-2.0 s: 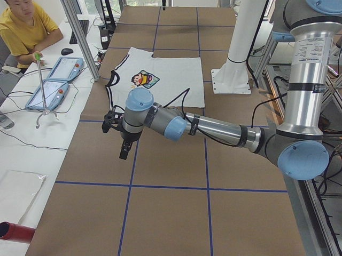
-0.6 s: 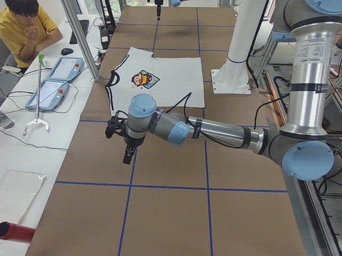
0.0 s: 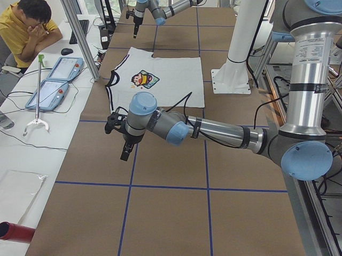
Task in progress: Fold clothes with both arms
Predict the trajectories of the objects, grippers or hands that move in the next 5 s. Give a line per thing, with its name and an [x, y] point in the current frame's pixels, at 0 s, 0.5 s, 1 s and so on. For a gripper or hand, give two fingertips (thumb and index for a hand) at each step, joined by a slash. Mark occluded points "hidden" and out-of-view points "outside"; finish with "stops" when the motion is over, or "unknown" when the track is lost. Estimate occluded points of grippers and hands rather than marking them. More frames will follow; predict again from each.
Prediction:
hand on the left: [32, 28]/[40, 24] [34, 29]/[42, 27] [35, 31]/[43, 29] [36, 33]/[43, 30] [37, 34]/[43, 32] [36, 34]/[41, 33] [36, 35]/[41, 34] [35, 35]/[40, 35] [34, 36]/[40, 35] [32, 35]/[37, 33] [28, 31]/[32, 31]
robot's right gripper: [135, 40]/[136, 35] [129, 48]/[132, 43] [130, 51]/[132, 47] [130, 50]/[132, 48] [132, 49]/[133, 47] [133, 48]/[133, 47] [131, 48]/[133, 46] [130, 49]/[134, 46] [131, 49]/[132, 48] [131, 48]/[131, 48] [132, 50]/[132, 50]

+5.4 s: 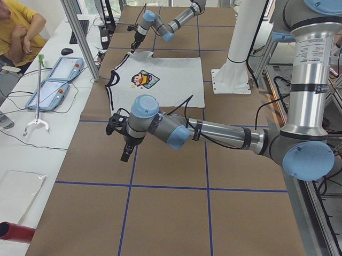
hand on the right: [24, 48]/[28, 54] outside outside outside outside outside outside outside outside outside [6, 8]/[4, 5]
robot's left gripper: [125, 159]/[132, 142] [125, 158]/[131, 141] [125, 157]/[131, 140] [125, 155]/[131, 139] [123, 140]/[126, 125] [117, 128]/[118, 116] [115, 125]/[115, 115] [114, 124]/[114, 118] [114, 123]/[114, 119] [115, 122]/[115, 121] [116, 106]/[116, 106]
robot's right gripper: [131, 58]/[131, 58] [128, 64]/[128, 64] [126, 64]/[126, 64] [122, 65]/[126, 63] [125, 59]/[132, 56] [135, 50]/[141, 48] [139, 47]/[144, 45] stops

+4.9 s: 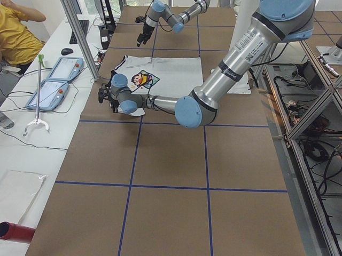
hand on the right: [4, 5]/[1, 2] [15, 16]/[12, 15] [27, 27]/[23, 29] [32, 33]/[29, 36] stops
robot's left gripper: [115, 111]/[115, 111] [121, 97]/[121, 97] [119, 94]/[119, 94] [118, 91]/[118, 91] [119, 93]/[118, 89] [125, 90]/[125, 83] [144, 86]/[144, 78] [151, 83]/[151, 75] stops
robot's right gripper: [139, 48]/[145, 45] [139, 48]/[145, 45] [139, 48]/[145, 45] [139, 48]/[145, 45] [140, 47]/[145, 45] [149, 46]/[155, 43] [172, 48]/[177, 45] [185, 53]/[190, 50] [193, 59]/[199, 56] [197, 61]/[202, 57] [198, 61]/[202, 58]

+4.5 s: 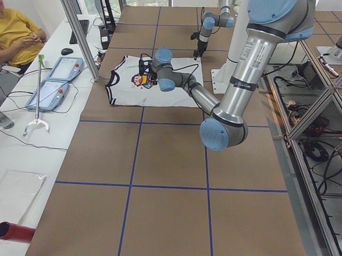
robot's left gripper: [151, 84]/[151, 75] [151, 85]/[151, 76] [152, 85]/[152, 76] [170, 89]/[168, 81] [194, 104]/[190, 95] [202, 109]/[198, 101] [204, 110]/[200, 103] [205, 110]/[201, 104] [205, 109]/[202, 104] [206, 109]/[203, 104] [205, 107]/[204, 106]
robot's right gripper: [196, 61]/[202, 57] [198, 61]/[202, 58] [200, 59]/[200, 59] [201, 57]/[202, 56] stops

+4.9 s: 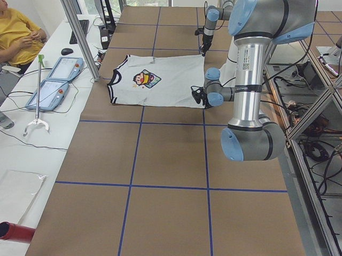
white cartoon-print T-shirt: [159, 81] [161, 80] [163, 79] [162, 79] [158, 79] [153, 79] [148, 80] [146, 80] stops
robot's left gripper: [206, 108]/[204, 105] [206, 99]/[206, 98] [214, 90]/[214, 90] [212, 86]/[211, 85] [182, 82]/[182, 81] [156, 89]/[156, 89] [143, 92]/[143, 91] [133, 96]/[133, 96] [127, 99]/[127, 98] [124, 100]/[124, 100] [124, 101]/[124, 101]
robot's right gripper: [204, 57]/[204, 57] [204, 56]/[204, 56] [209, 55]/[209, 55] [204, 51]/[204, 51] [182, 48]/[182, 48] [158, 49]/[158, 49] [143, 48]/[143, 48] [138, 52]/[138, 52] [136, 53]/[136, 53] stops

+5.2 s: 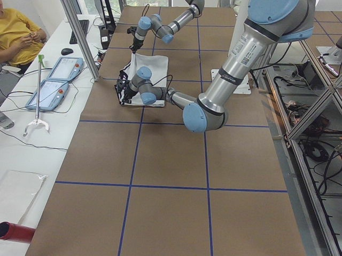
robot's right gripper: [134, 54]/[135, 54] [129, 52]/[135, 50] [142, 53]/[149, 51] [157, 57]/[163, 55] [161, 59]/[167, 57] [165, 59]/[168, 58] [170, 58]/[170, 58] [176, 56]/[176, 56] [169, 58]/[172, 57] [163, 59]/[168, 57] [162, 60]/[166, 58]

